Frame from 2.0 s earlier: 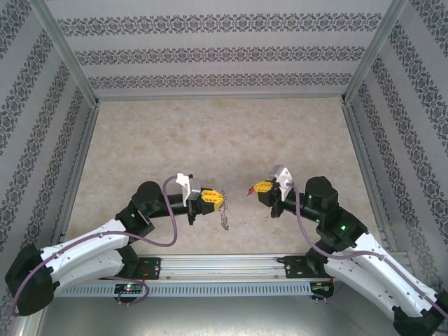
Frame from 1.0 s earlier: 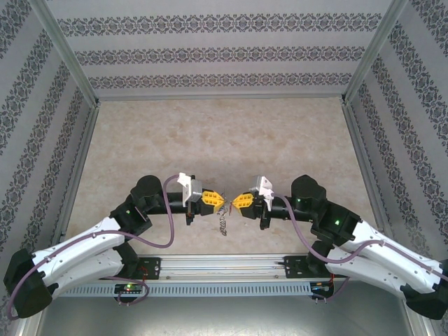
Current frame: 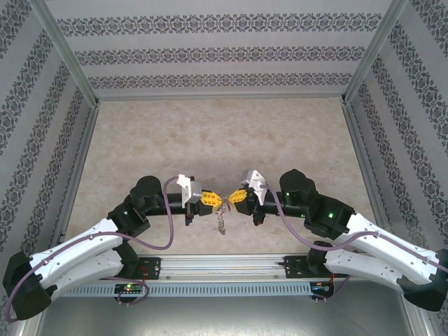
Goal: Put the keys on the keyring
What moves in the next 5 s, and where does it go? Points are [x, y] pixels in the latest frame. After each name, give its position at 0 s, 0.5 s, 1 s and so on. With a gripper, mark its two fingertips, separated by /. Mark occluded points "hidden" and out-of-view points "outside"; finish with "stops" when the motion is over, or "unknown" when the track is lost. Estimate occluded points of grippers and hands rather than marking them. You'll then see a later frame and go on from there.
metal keyring with chain: [221, 212] [221, 212] [220, 210] [216, 207] [209, 207] [211, 207] [210, 209] [205, 211] stops
key with red tag: [228, 204] [228, 203] [229, 200] [236, 202] [247, 218] [247, 220] stops
robot's left gripper: [222, 202]/[222, 202] [221, 201]/[221, 201] [221, 200]/[221, 200] [216, 195]/[216, 195] [210, 195]/[210, 195] [210, 196]/[210, 196] [206, 199]/[206, 199] [205, 202]/[205, 202] stops
robot's right gripper: [230, 200]/[230, 199] [230, 198]/[230, 198] [230, 197]/[230, 197] [242, 196]/[243, 196] [247, 217]/[247, 217] [244, 217]/[249, 216] [236, 211]/[244, 207] [236, 216]/[244, 211] stops

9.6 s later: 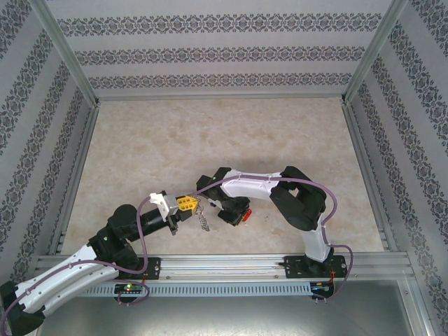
metal keyring with chain: [200, 212] [201, 211] [203, 210] [214, 212] [219, 214] stops
key with red tag: [246, 216] hidden hidden [234, 208] [229, 207] stops
robot's left gripper: [198, 202]/[198, 202] [199, 202]/[199, 202] [201, 200]/[201, 200] [212, 200]/[212, 201] [220, 203]/[220, 203] stops
robot's right gripper: [240, 221]/[241, 219] [243, 218]/[243, 217] [238, 211]/[239, 211] [237, 205]/[237, 205] [231, 203]/[231, 203] [228, 204]/[228, 204] stops

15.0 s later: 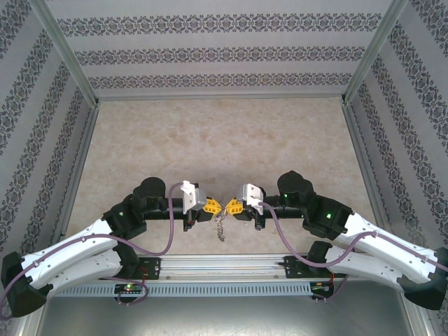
key with red tag: [225, 212] [225, 212] [225, 212] [225, 212] [225, 214] [226, 217] [226, 218] [226, 218] [226, 217] [224, 218] [223, 221]
robot's right gripper: [227, 210]/[227, 209] [228, 208]/[228, 208] [227, 209]/[227, 208] [226, 210]/[226, 210] [226, 211]/[226, 210] [227, 216]/[227, 215] [227, 216]/[227, 216] [229, 214]/[229, 214] [228, 217]/[228, 214] [237, 219]/[238, 213] [229, 215]/[230, 212]

